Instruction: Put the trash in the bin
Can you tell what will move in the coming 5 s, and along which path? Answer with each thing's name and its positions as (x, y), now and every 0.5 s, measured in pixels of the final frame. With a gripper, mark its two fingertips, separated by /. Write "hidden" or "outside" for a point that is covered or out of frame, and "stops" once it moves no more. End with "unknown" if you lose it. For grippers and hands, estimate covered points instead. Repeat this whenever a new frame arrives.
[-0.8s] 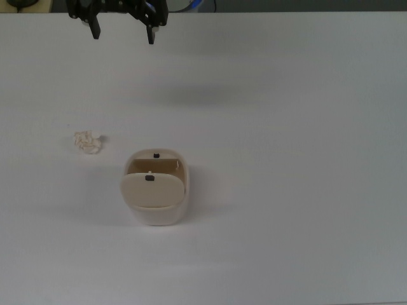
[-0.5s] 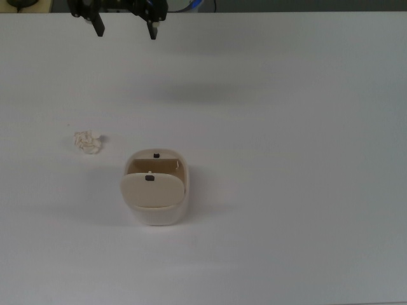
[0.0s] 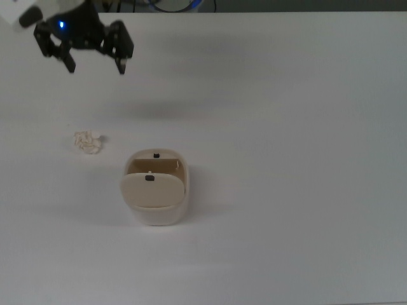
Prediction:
crumpled white paper ball: (88, 142) (88, 142) (86, 141) (84, 140) (88, 121) (120, 134) hidden (155, 180) stops
gripper: (76, 67)/(122, 69) (70, 122)/(109, 124) (68, 141)/(104, 143) (75, 143)/(96, 143) (68, 118)/(90, 120) (111, 135)/(136, 134) (133, 170)/(160, 170) (127, 168)/(172, 168) (117, 105)/(162, 106) (110, 38)/(158, 40) (111, 28)/(160, 29)

